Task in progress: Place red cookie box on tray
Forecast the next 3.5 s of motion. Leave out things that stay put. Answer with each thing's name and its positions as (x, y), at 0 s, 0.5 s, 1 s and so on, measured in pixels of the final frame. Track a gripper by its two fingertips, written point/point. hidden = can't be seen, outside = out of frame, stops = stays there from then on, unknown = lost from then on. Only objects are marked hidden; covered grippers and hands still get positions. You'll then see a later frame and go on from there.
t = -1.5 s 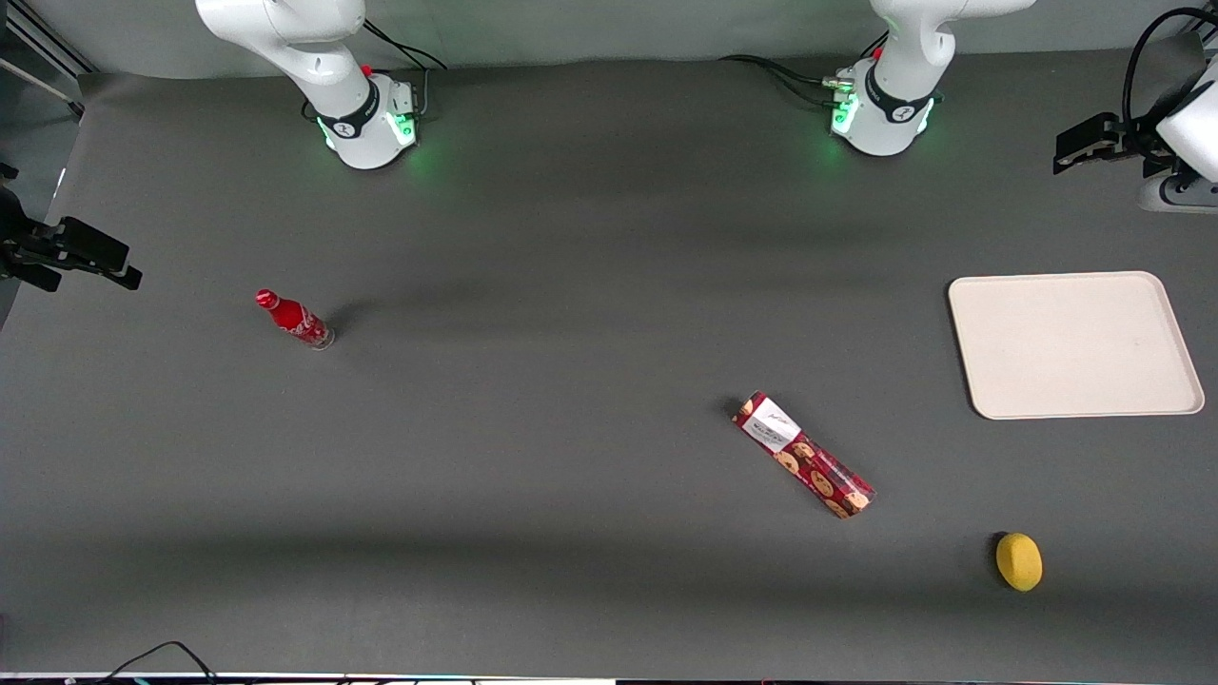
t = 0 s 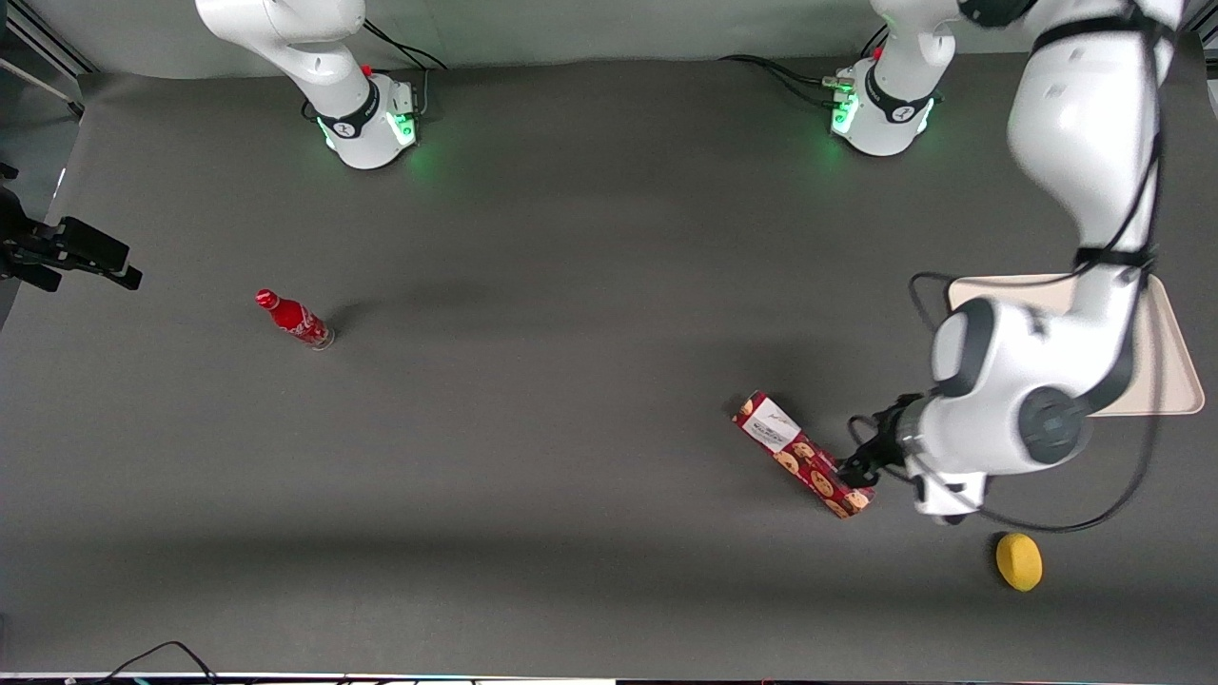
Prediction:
red cookie box: (803, 455) (820, 445) (836, 436) (967, 378) (1155, 297) (1206, 287) (1190, 315) (1175, 344)
right black gripper: (851, 462)/(841, 476) (860, 455)/(847, 470) (869, 447)/(852, 465) (987, 394)/(973, 411) (1127, 333)/(1125, 344) outside outside (1178, 337)/(1174, 348)

